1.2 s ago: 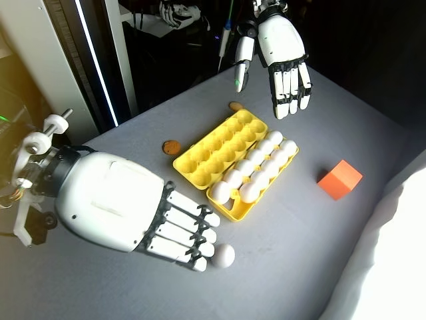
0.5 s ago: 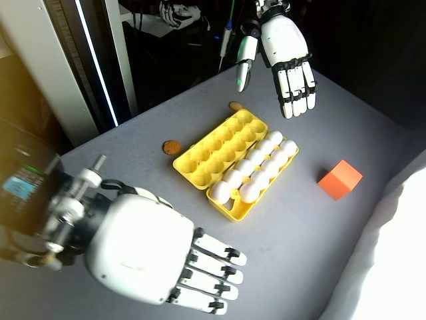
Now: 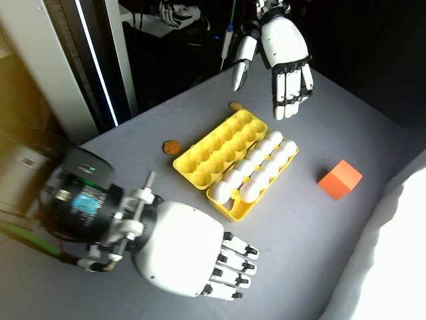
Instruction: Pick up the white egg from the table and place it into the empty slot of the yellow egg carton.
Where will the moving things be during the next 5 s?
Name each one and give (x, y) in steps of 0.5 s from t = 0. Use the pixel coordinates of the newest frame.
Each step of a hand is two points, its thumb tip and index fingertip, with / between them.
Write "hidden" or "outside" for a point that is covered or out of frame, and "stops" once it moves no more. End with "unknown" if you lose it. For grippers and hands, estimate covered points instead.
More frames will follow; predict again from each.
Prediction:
left robot hand: (203, 233)/(258, 255) (224, 235)/(276, 253) (218, 241)/(265, 258) (218, 242)/(262, 258) (216, 244)/(261, 258) (215, 246)/(260, 262) (215, 247)/(254, 261) (216, 248)/(245, 257) (217, 248)/(239, 255) (234, 201)/(254, 205) (227, 202)/(249, 206)

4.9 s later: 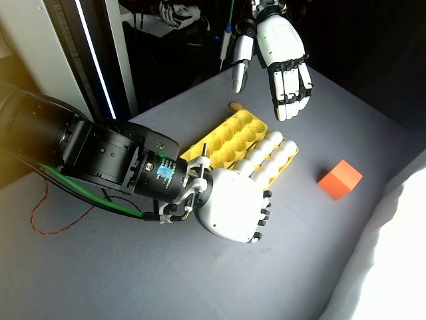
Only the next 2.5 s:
left robot hand: (228, 202)/(250, 205) (221, 203)/(250, 207) (217, 199)/(256, 204) (222, 194)/(270, 204) (227, 190)/(283, 204) (232, 187)/(294, 203)

